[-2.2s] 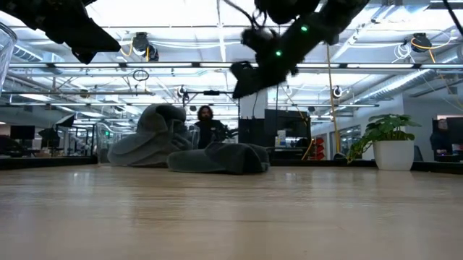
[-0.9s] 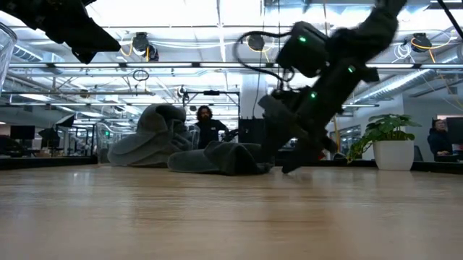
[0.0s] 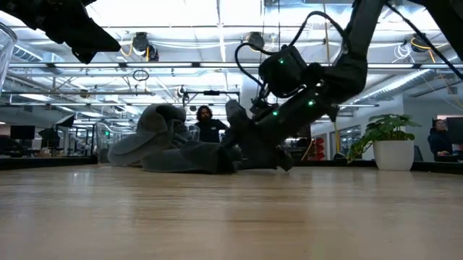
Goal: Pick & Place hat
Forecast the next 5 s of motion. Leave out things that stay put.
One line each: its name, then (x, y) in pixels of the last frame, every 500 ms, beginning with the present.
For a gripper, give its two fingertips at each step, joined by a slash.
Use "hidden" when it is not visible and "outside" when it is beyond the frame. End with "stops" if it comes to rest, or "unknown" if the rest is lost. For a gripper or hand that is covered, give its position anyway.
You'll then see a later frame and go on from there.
dark gray baseball cap: (192, 157) (159, 157) (159, 157) (142, 157) (136, 157) (120, 148) (172, 103) (216, 51) (219, 16) (214, 9) (212, 11)
robot's left gripper: (119, 47)/(117, 44) (119, 47)/(117, 44) (119, 47)/(117, 44) (119, 47)/(117, 44) (119, 47)/(117, 44) (119, 47)/(117, 44) (119, 47)/(117, 44) (121, 43)/(119, 40) outside (143, 7)/(143, 1) (166, 23)/(164, 3)
robot's right gripper: (220, 152)/(240, 167) (196, 102)/(207, 127) (207, 147)/(225, 164) (156, 138)/(173, 159) (157, 138)/(174, 156) (157, 137)/(157, 137) (173, 45)/(173, 45) outside outside outside outside

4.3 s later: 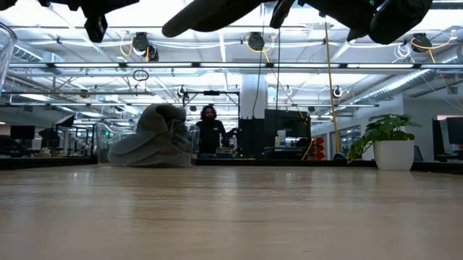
dark gray baseball cap: (216, 9) (213, 10) (210, 12) (207, 11) (204, 11) (201, 10) hidden (67, 14) hidden hidden hidden
clear plastic bin: (4, 79) (4, 79) (4, 79) (4, 79) (4, 79) (4, 79) (4, 79) (4, 79) (7, 84) (10, 90) (19, 96)
robot's left gripper: outside (158, 17)/(158, 9) (169, 44)/(168, 12) (177, 44)/(175, 12) (181, 32)/(177, 5) outside outside outside outside outside outside
robot's right gripper: outside outside outside outside outside outside outside outside/(236, 1) (236, 1)/(236, 5) stops

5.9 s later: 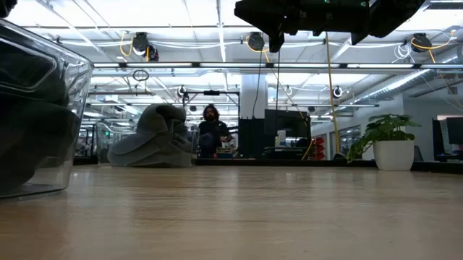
dark gray baseball cap: hidden hidden hidden (11, 61) (34, 59) (42, 55) (43, 48) (48, 45) stops
robot's left gripper: outside outside outside outside outside outside outside outside outside outside (89, 24)/(88, 24)
robot's right gripper: (236, 4)/(236, 8) (236, 4)/(236, 8) (236, 4)/(236, 8) (236, 4)/(236, 8) (236, 4)/(236, 8) (236, 4)/(236, 8) (236, 4)/(236, 8) (236, 4)/(235, 8) (236, 5)/(235, 9) (256, 4)/(256, 7) (300, 29)/(300, 31)

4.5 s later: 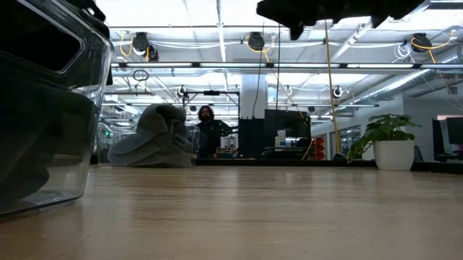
robot's left gripper: outside (89, 24)/(88, 24) (111, 63)/(111, 63) (104, 69)/(104, 69) (98, 65)/(98, 65) (94, 67)/(94, 66) (93, 72)/(93, 72) stops
robot's right gripper: (256, 4)/(256, 7) (300, 29)/(300, 31) (321, 43)/(321, 45) (333, 64)/(333, 65) (354, 54)/(351, 57) (358, 85)/(357, 85) (362, 71)/(362, 71) (359, 68)/(358, 68) stops

